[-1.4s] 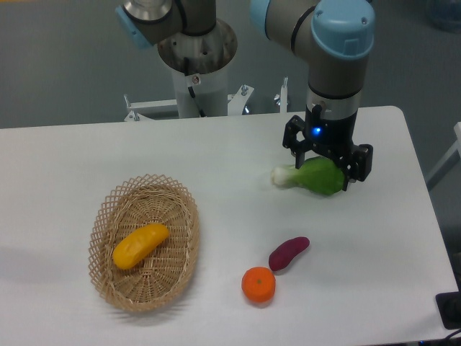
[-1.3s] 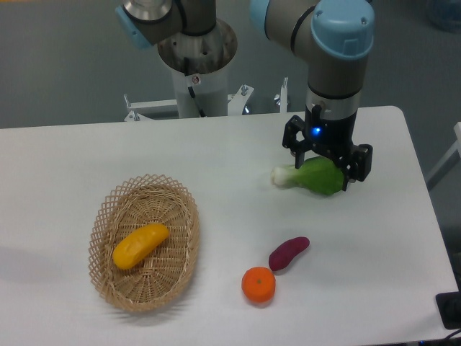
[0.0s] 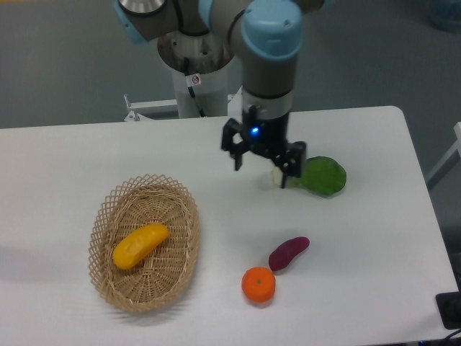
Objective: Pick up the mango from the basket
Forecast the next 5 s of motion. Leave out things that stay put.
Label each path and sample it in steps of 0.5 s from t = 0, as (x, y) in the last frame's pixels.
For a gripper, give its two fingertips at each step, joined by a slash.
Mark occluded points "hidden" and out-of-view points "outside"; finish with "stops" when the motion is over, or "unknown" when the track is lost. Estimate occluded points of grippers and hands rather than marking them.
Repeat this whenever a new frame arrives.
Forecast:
yellow mango: (140, 246) (140, 246) (140, 246) (140, 246) (140, 246) (141, 246) (142, 247) (140, 248) (169, 248) (246, 227) (290, 216)
gripper: (283, 184)/(240, 168) (220, 209)/(180, 194) (192, 231)/(159, 211) (170, 242)/(144, 216) (156, 244)/(130, 220) (157, 251)/(130, 228) (156, 250)/(138, 235) (154, 249)/(138, 236) (188, 245)/(166, 233) (267, 237)/(242, 226) (332, 205)/(307, 191)

